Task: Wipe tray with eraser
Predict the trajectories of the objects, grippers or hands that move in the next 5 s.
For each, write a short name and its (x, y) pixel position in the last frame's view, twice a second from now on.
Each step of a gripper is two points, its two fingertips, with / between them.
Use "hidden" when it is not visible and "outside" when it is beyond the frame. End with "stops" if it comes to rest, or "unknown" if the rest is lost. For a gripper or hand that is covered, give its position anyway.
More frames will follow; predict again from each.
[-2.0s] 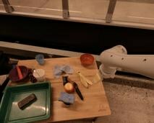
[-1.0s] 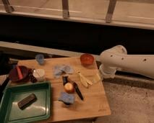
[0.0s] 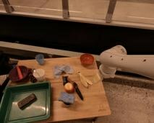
robot's right gripper: (96, 82)/(112, 76) (89, 78)/(104, 70) (72, 76)/(85, 66) (52, 81)/(63, 67) (51, 82)/(62, 67) (38, 89)/(46, 71) (25, 96)/(31, 80) (24, 97)/(28, 81) (19, 104)/(24, 88) (17, 110)/(21, 94) (22, 110)/(27, 94)

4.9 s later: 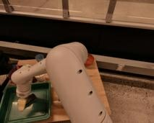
black eraser: (27, 102) (27, 102) (26, 103) (26, 103) (26, 103) (27, 101) (28, 98) (23, 102) (19, 107) (26, 103) (27, 96)
robot's right gripper: (22, 110)/(26, 94) (25, 108)/(30, 92) (25, 107)/(29, 94) (26, 103)/(28, 99) (27, 101)/(27, 100) (32, 100)/(32, 99) (31, 96)/(32, 95) (24, 98)/(25, 97) (20, 106)/(20, 105) (28, 101)/(29, 100) (30, 92)/(30, 91)

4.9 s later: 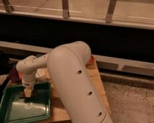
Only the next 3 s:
black eraser: (29, 95) (20, 102) (16, 109) (28, 104) (23, 103) (19, 104) (22, 111)
robot's right gripper: (31, 93)/(31, 92) (21, 96)/(21, 95) (17, 106)/(18, 105) (30, 102)/(30, 101) (27, 94)/(28, 93) (19, 103)/(19, 102) (25, 109)/(26, 108)

